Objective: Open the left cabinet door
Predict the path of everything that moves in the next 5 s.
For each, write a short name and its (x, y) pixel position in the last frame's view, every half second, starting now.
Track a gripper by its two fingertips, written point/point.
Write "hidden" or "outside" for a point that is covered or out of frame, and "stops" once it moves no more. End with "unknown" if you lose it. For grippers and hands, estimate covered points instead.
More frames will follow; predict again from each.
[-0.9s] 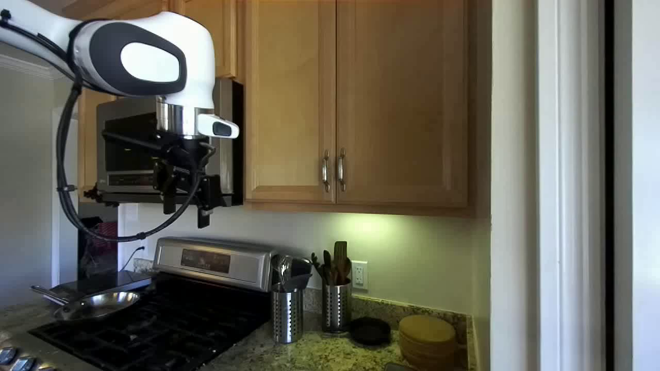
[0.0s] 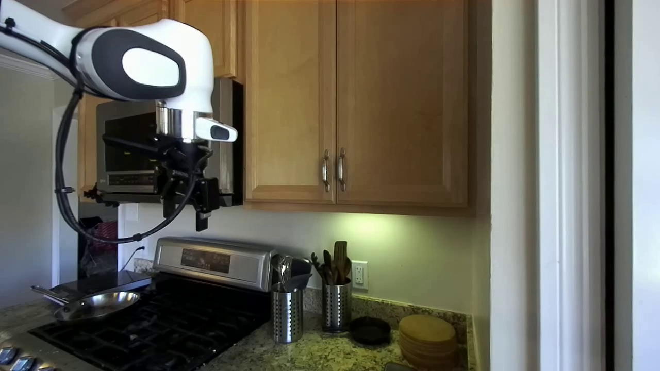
gripper: (202, 229)/(172, 218) (229, 221)/(204, 213) (276, 202)/(250, 200) (282, 202)/(257, 200) (282, 201)/(257, 200) (283, 201)/(258, 200) (305, 185)/(279, 186) (323, 177)/(298, 181) (333, 176)/(311, 180) (332, 180)/(318, 182) (329, 181)/(325, 182)

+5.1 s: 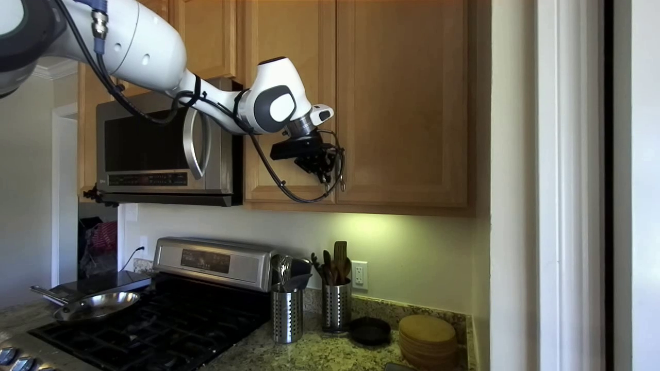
wooden cabinet door: (291, 100) (290, 100) (285, 100) (262, 101) (239, 102) (229, 102) (222, 102) (222, 102) (221, 102) (212, 102) (198, 101)
gripper: (329, 181)/(325, 182) (329, 181)/(324, 182) (316, 181)/(311, 181) (278, 180)/(273, 181) (212, 171)/(201, 173) (203, 173)/(171, 174) (234, 177)/(197, 179) (273, 177)/(242, 183) (276, 178)/(246, 185) (251, 176)/(221, 181) (252, 183)/(222, 187)

